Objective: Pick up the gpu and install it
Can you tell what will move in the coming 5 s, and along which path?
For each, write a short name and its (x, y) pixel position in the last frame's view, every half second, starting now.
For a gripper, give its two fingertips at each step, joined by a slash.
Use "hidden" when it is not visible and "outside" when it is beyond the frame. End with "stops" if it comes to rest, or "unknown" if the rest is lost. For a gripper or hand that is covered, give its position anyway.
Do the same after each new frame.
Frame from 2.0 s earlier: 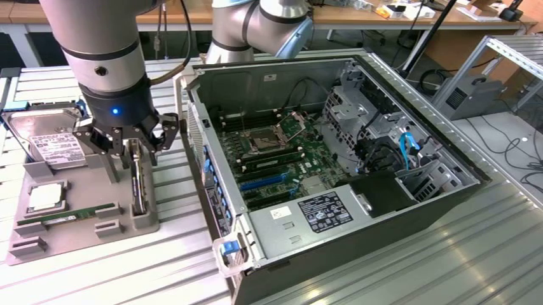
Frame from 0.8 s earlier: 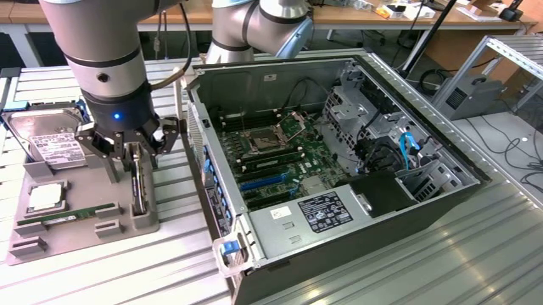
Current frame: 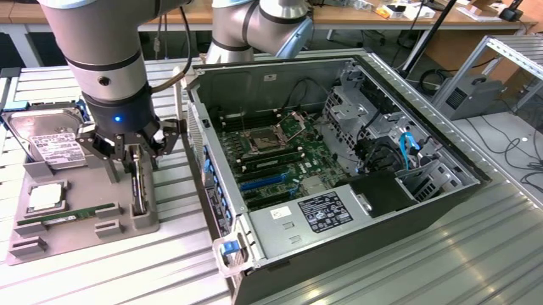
gripper: (154, 166)/(129, 169) (154, 167)/(130, 169) (154, 168)/(130, 170) (155, 168)/(130, 171) (154, 167)/(130, 170) (150, 166)/(125, 169) (147, 169)/(122, 171) (148, 172)/(123, 174) (148, 171)/(123, 174) (148, 171)/(124, 173) (142, 172)/(130, 173)

